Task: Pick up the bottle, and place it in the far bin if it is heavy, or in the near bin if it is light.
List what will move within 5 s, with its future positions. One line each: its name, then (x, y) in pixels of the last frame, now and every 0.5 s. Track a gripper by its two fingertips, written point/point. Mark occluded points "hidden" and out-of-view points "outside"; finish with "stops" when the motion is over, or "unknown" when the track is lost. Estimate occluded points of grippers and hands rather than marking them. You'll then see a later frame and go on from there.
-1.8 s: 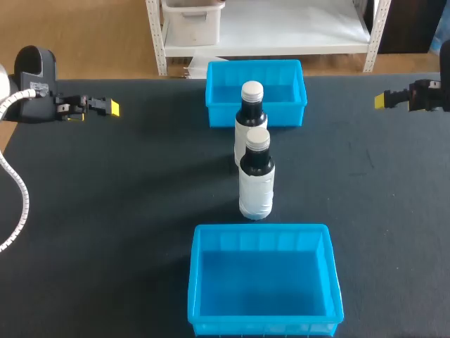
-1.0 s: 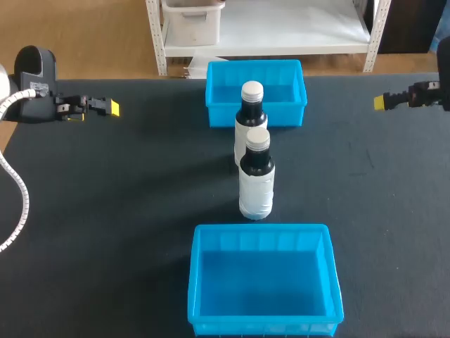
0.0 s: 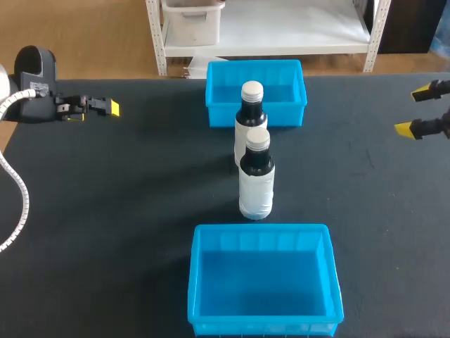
robot's right gripper: (398, 128)/(414, 98) (380, 146)/(383, 112) (354, 156)/(347, 123) (323, 159)/(320, 126) (302, 164)/(298, 130) (282, 166)/(277, 132) (267, 170)/(263, 136) (256, 171)/(253, 138) (251, 171)/(249, 138) (250, 171)/(248, 140) (250, 167)/(249, 142)

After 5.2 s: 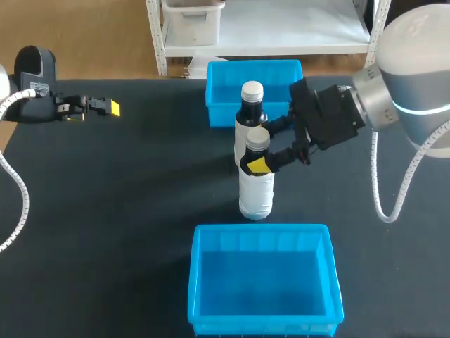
dark bottle with white label and cap: (257, 176) (257, 176) (257, 176) (263, 166) (292, 149) (290, 163) (287, 177) (278, 193) (256, 212) (234, 231) (232, 241)
robot's right gripper: (250, 167)/(248, 143) (250, 163)/(249, 147) (250, 162)/(249, 146) (256, 152)/(255, 136) (286, 134)/(286, 117) (312, 130)/(312, 112) (298, 152)/(297, 133) (265, 178)/(263, 158) (237, 206)/(234, 185) (221, 220)/(219, 199) (222, 229)/(221, 209)

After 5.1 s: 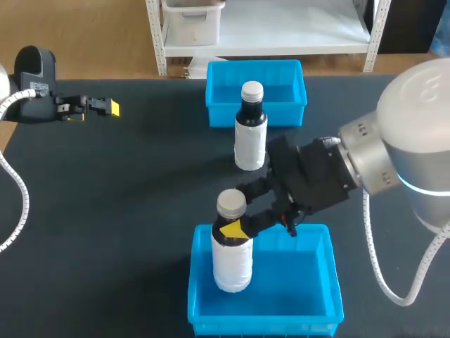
robot's right gripper: (223, 230)/(221, 210) (222, 235)/(220, 210) (226, 241)/(224, 199) (259, 221)/(260, 179) (313, 179)/(317, 141) (325, 146)/(325, 112) (299, 121)/(301, 92) (272, 117)/(269, 89) (257, 120)/(252, 94) (250, 120)/(246, 95) (245, 120)/(243, 96)

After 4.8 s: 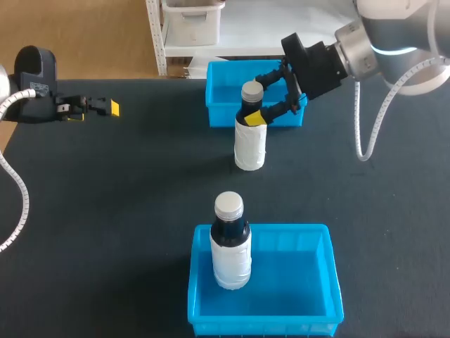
dark bottle with white label and cap: (251, 128) (251, 128) (252, 128) (262, 118) (285, 114) (312, 117) (338, 119) (342, 138) (333, 160) (323, 187) (308, 208)
robot's right gripper: (247, 121)/(244, 95) (245, 115)/(244, 101) (246, 114)/(245, 102) (254, 104)/(253, 92) (281, 91)/(280, 78) (313, 91)/(311, 77) (335, 103)/(333, 88) (339, 123)/(337, 105) (330, 146)/(327, 126) (320, 172)/(316, 151) (304, 196)/(299, 175)

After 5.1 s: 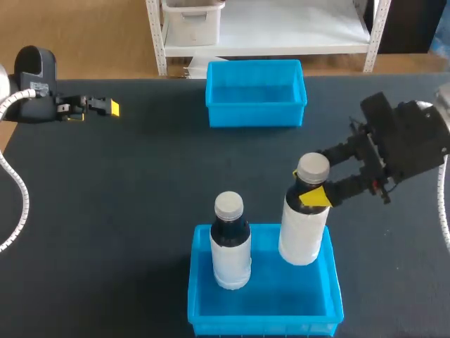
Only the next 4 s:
dark bottle with white label and cap: (305, 211) (294, 226) (290, 233) (290, 237) (292, 240) (294, 240) (297, 241) stops
robot's right gripper: (301, 198)/(296, 178) (289, 213)/(283, 193) (283, 222)/(277, 203) (285, 226)/(279, 206) (286, 229)/(279, 210) (289, 235)/(279, 207) (303, 230)/(291, 189) (329, 215)/(316, 175) (343, 201)/(333, 162)

